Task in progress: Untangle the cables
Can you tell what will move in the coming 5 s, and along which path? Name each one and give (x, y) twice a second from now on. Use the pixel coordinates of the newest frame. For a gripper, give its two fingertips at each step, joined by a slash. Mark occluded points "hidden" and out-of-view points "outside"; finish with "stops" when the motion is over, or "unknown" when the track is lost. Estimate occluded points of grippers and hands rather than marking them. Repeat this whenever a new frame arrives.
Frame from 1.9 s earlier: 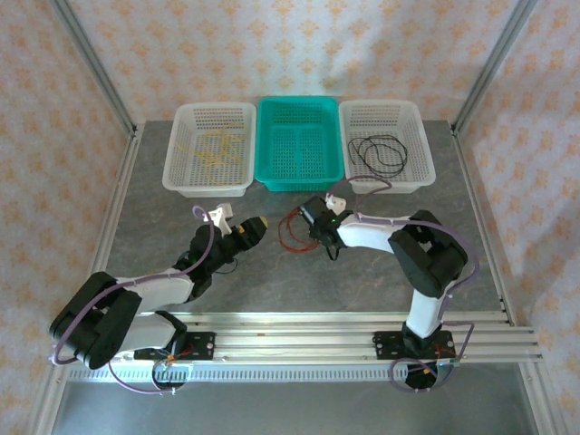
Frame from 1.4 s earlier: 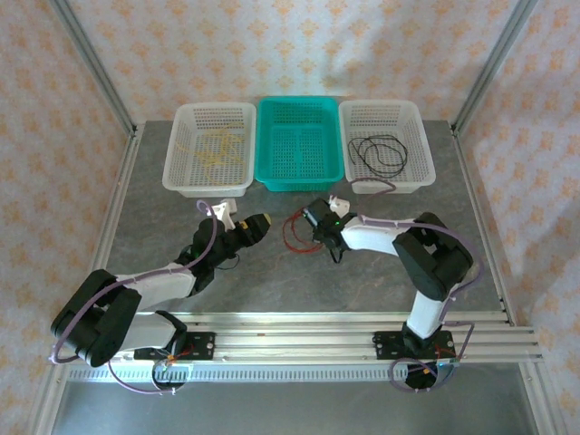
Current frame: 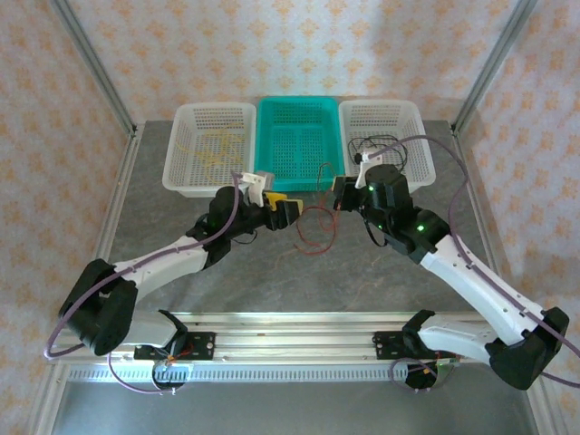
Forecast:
red cable loop: (329, 188) (333, 171) (330, 151) (314, 138) (298, 139) (298, 156) stops
robot's left gripper: (287, 198)/(302, 203) (291, 177)/(308, 182) (278, 148)/(297, 149) (266, 140)/(285, 138) (266, 138)/(285, 135) (266, 141)/(285, 137) (269, 160)/(290, 159) (271, 192)/(292, 194) (282, 216)/(302, 218) (283, 230)/(302, 230) (286, 233)/(305, 233)
robot's right gripper: (338, 179)/(338, 179) (346, 158)/(346, 158) (341, 133)/(341, 133) (323, 108)/(323, 108) (305, 106)/(307, 106) (295, 110)/(310, 116) (300, 118)/(322, 124) (312, 159)/(334, 164) (331, 199)/(351, 205) (331, 222)/(348, 228) (331, 230)/(346, 234)

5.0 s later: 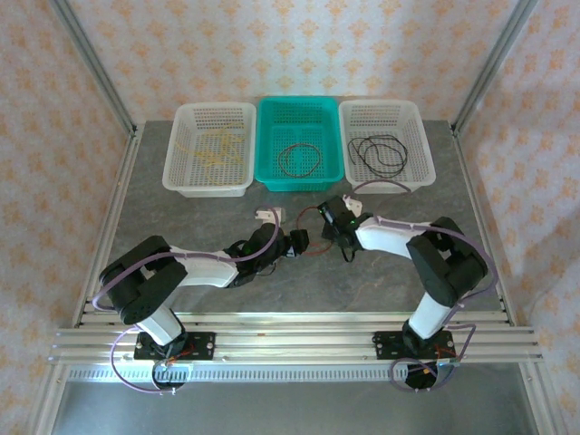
red cable loop: (315, 230) (319, 230) (322, 230) (326, 225) (330, 211) (328, 191) (321, 166) (314, 140) (307, 132) (301, 147) (300, 152)
robot's left gripper: (286, 233)/(305, 233) (286, 233)/(305, 232) (286, 234)/(305, 233) (287, 230)/(306, 230) (292, 215)/(311, 215) (283, 194)/(304, 194) (269, 169)/(293, 168) (262, 140)/(292, 138) (253, 131)/(283, 126) (251, 136)/(280, 130) (249, 135)/(278, 130)
robot's right gripper: (331, 230)/(346, 234) (336, 232)/(346, 234) (343, 233)/(345, 234) (343, 230)/(343, 230) (349, 214)/(349, 214) (349, 190)/(349, 190) (348, 161)/(348, 161) (341, 133)/(341, 133) (314, 121)/(314, 121) (304, 121)/(314, 124) (295, 120)/(324, 128)

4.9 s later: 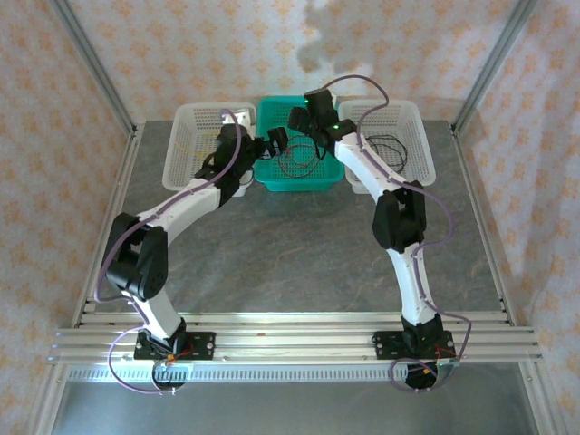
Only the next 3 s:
robot's left gripper: (252, 134)/(280, 130) (222, 164)/(252, 159) (174, 213)/(205, 201) (152, 219)/(186, 206) (154, 219)/(187, 208) (151, 214)/(184, 204) (162, 209)/(195, 203)
robot's right gripper: (296, 118)/(321, 125) (321, 129)/(352, 137) (368, 173)/(399, 185) (394, 191)/(425, 206) (411, 208)/(441, 225) (410, 204)/(440, 219) (400, 199)/(430, 210)

